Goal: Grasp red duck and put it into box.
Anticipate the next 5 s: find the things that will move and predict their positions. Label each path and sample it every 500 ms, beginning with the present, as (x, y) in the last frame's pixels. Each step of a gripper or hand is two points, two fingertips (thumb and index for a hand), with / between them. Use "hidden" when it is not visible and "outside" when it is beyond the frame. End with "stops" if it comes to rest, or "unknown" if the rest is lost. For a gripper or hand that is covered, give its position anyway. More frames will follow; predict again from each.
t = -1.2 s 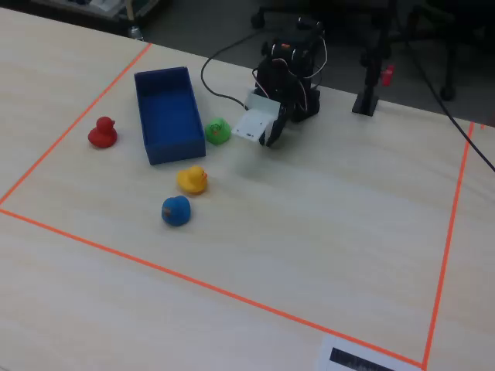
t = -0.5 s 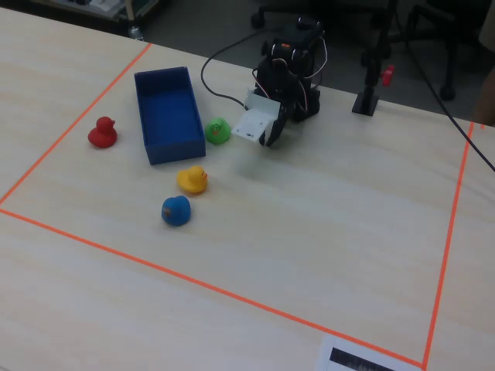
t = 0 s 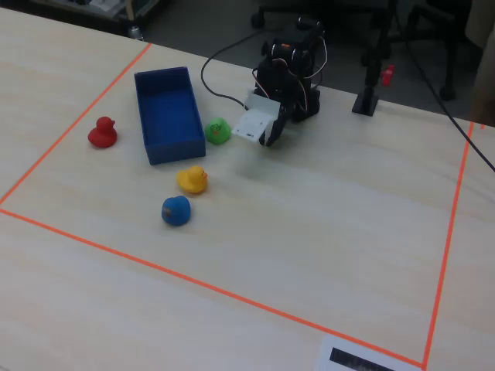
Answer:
human hand: outside outside outside outside outside outside outside outside (469, 151)/(475, 167) (466, 154)/(473, 170) (463, 161)/(472, 178)
gripper: (264, 147)/(265, 147) (264, 147)/(265, 147) (264, 147)/(265, 147) (264, 147)/(265, 147) (264, 147)/(265, 147) (264, 147)/(264, 147) (237, 139)/(247, 142) (121, 113)/(125, 120) (89, 106)/(84, 119) (97, 118)/(92, 134) (106, 124)/(103, 140)

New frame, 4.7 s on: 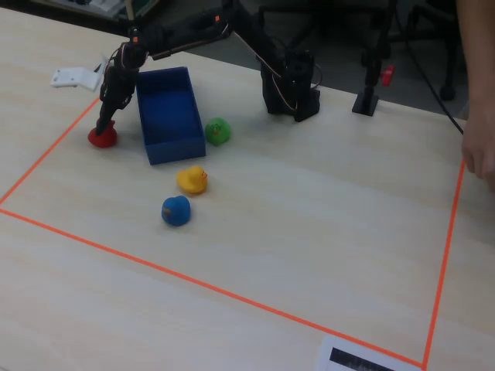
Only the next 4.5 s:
red rubber duck: (103, 133) (103, 133) (107, 134) (108, 105) (177, 63) (172, 98) (176, 113) (176, 120) stops
human hand: (464, 156)/(472, 172) (463, 165)/(472, 182) (471, 158)/(480, 175) outside outside outside outside outside outside outside
gripper: (100, 119)/(95, 135) (104, 126)/(102, 141) (109, 128)/(109, 133) (115, 100)/(115, 104) (183, 62)/(185, 65) (175, 94)/(176, 97) (171, 92)/(173, 100) (166, 90)/(166, 92) (257, 126)/(257, 126) (266, 147)/(266, 147)

